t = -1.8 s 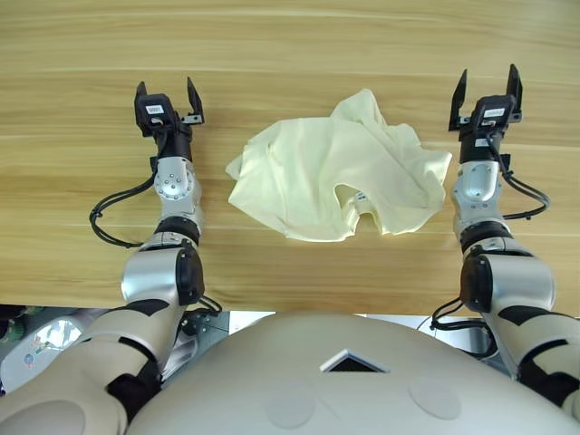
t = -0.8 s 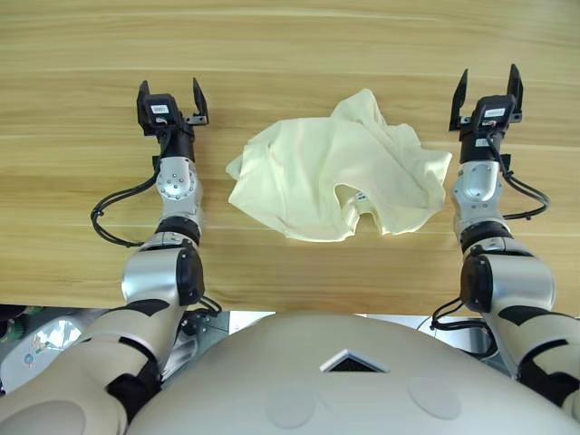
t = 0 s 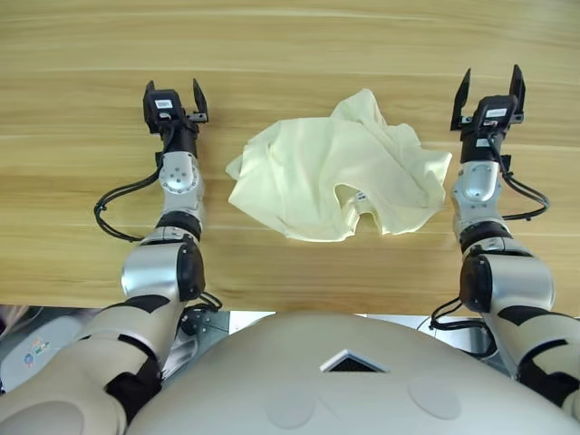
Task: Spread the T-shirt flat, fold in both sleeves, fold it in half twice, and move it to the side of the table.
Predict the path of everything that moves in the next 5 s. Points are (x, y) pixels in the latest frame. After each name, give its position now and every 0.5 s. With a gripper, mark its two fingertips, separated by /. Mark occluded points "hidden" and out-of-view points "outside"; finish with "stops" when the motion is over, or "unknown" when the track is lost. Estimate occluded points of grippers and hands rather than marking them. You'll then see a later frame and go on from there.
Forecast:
left gripper: (151, 81)/(194, 79) (172, 68)/(216, 68) (193, 56)/(238, 57) (187, 56)/(231, 53) (152, 51)/(199, 44) (118, 42)/(170, 36) (132, 43)/(184, 39) (146, 43)/(197, 42) (156, 45)/(206, 46) (161, 49)/(209, 49) (161, 51)/(209, 51)
right gripper: (469, 69)/(517, 64) (481, 73)/(526, 73) (492, 77)/(536, 81) (478, 71)/(521, 74) (489, 67)/(535, 69) (520, 71)/(572, 72) (510, 73)/(562, 74) (501, 76)/(551, 76) (493, 79)/(543, 79) (490, 82)/(539, 83) (488, 81)/(536, 82)

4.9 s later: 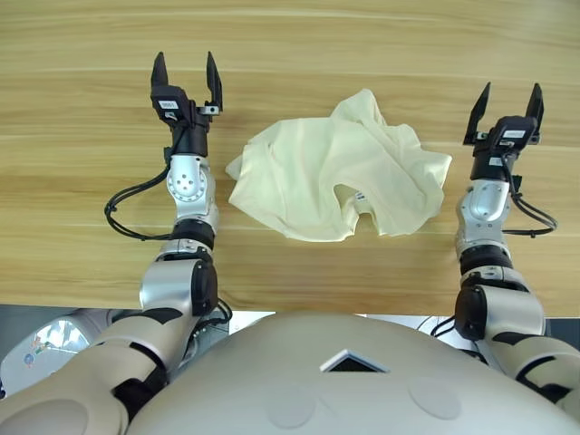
left gripper: (161, 52)/(209, 52) (159, 49)/(207, 48) (154, 40)/(205, 42) (148, 29)/(202, 35) (264, 169)/(279, 210) (294, 205)/(295, 248) (294, 204)/(290, 241) (296, 210)/(290, 233) (292, 213)/(287, 223) (292, 207)/(288, 215) (280, 193)/(276, 201)
right gripper: (489, 82)/(537, 83) (482, 79)/(529, 79) (469, 72)/(518, 65) (455, 64)/(507, 50) (447, 168)/(484, 138) (452, 195)/(487, 162) (467, 199)/(505, 167) (460, 218)/(495, 187) (419, 236)/(443, 207) (417, 221)/(438, 190) (423, 207)/(440, 179)

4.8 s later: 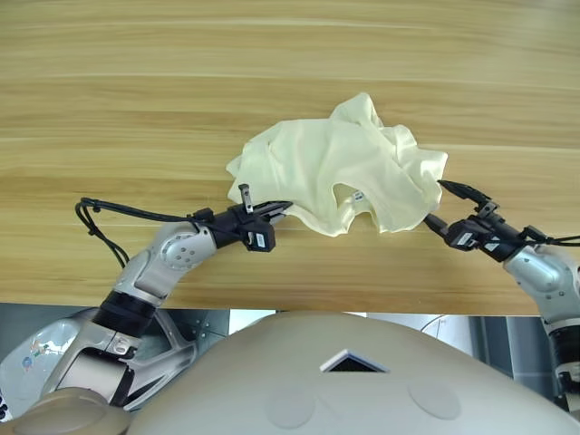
pale yellow T-shirt: (338, 170) (333, 174) (328, 177) (325, 168) (330, 111) (333, 92) (326, 133) (323, 150) (323, 147) (326, 147) (330, 152)
left gripper: (293, 203)/(288, 211) (260, 178)/(258, 186) (228, 153)/(228, 161) (205, 131)/(207, 139) (222, 121)/(223, 127) (246, 148)/(247, 154) (243, 202)/(246, 216) (211, 195)/(233, 220) (167, 117)/(210, 152) (176, 110)/(219, 150) (178, 127)/(220, 166)
right gripper: (419, 213)/(438, 181) (430, 198)/(443, 175) (441, 183)/(448, 168) (451, 163)/(452, 156) (451, 124)/(453, 118) (435, 144)/(437, 139) (417, 211)/(424, 198) (428, 218)/(452, 194) (440, 159)/(474, 132) (442, 165)/(473, 144) (452, 158)/(486, 137)

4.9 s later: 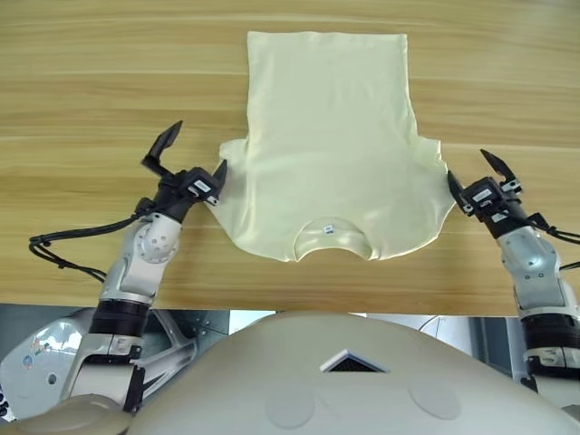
left gripper: (182, 121)/(226, 160) (161, 153)/(199, 193) (176, 166)/(203, 208) (206, 156)/(226, 200) (204, 147)/(222, 192) (212, 157)/(225, 191) (215, 162)/(222, 186) (215, 166)/(218, 179) (221, 166)/(221, 174) (231, 165)/(230, 172) (251, 164)/(250, 170)
right gripper: (449, 170)/(480, 150) (467, 109)/(511, 86) (480, 86)/(529, 63) (492, 91)/(540, 71) (491, 97)/(539, 77) (495, 100)/(544, 81) (502, 105)/(551, 87) (508, 109)/(557, 93) (510, 111)/(559, 96) (507, 114)/(556, 98) (500, 118)/(548, 102)

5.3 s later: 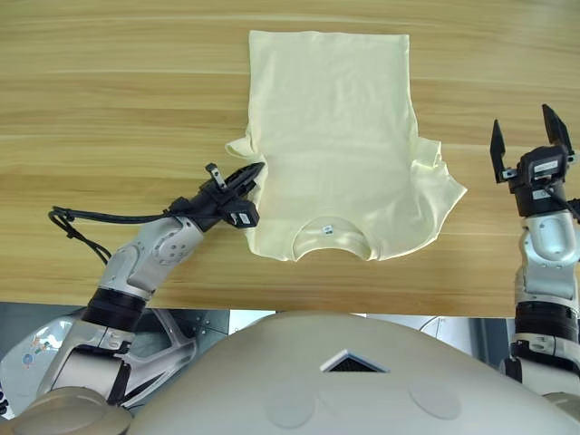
pale yellow T-shirt: (335, 151) (337, 152) (339, 152) (336, 154) (326, 160) (316, 166) stops
left gripper: (264, 163)/(262, 169) (272, 162)/(273, 179) (280, 162)/(285, 188) (268, 150)/(280, 184) (228, 122)/(252, 162) (188, 94)/(223, 139) (193, 82)/(230, 131) (169, 101)/(208, 148) (187, 107)/(221, 154) (215, 109)/(242, 158) (209, 93)/(246, 144)
right gripper: (496, 120)/(544, 104) (490, 120)/(536, 104) (484, 120)/(529, 104) (477, 139)/(518, 122) (467, 184)/(500, 165) (458, 230)/(483, 208) (454, 235)/(478, 213) (453, 224)/(478, 201) (451, 220)/(476, 197) (448, 219)/(472, 197) (442, 225)/(464, 201)

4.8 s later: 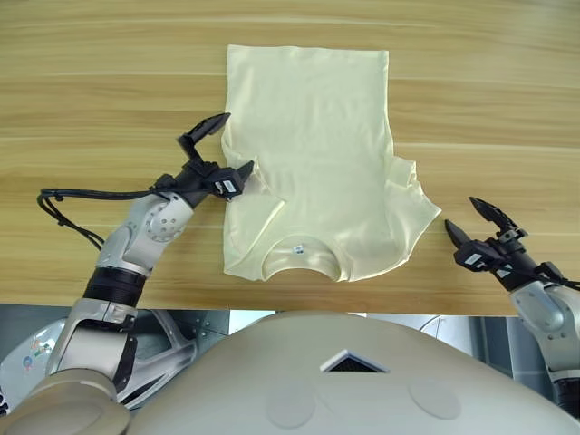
left gripper: (230, 113)/(253, 160) (178, 62)/(235, 119) (189, 78)/(235, 124) (201, 94)/(236, 129) (208, 104)/(238, 134) (211, 108)/(241, 138) (208, 109)/(238, 138) (202, 107)/(233, 136) (202, 106)/(234, 135) (212, 111)/(242, 140) (217, 113)/(246, 141)
right gripper: (445, 219)/(469, 197) (437, 233)/(455, 208) (432, 225)/(449, 199) (426, 218)/(444, 190) (422, 209)/(437, 180) (425, 209)/(428, 198) (428, 205)/(430, 198) (423, 192)/(425, 186) (408, 171)/(409, 165) (376, 192)/(375, 186) (370, 194)/(369, 185)

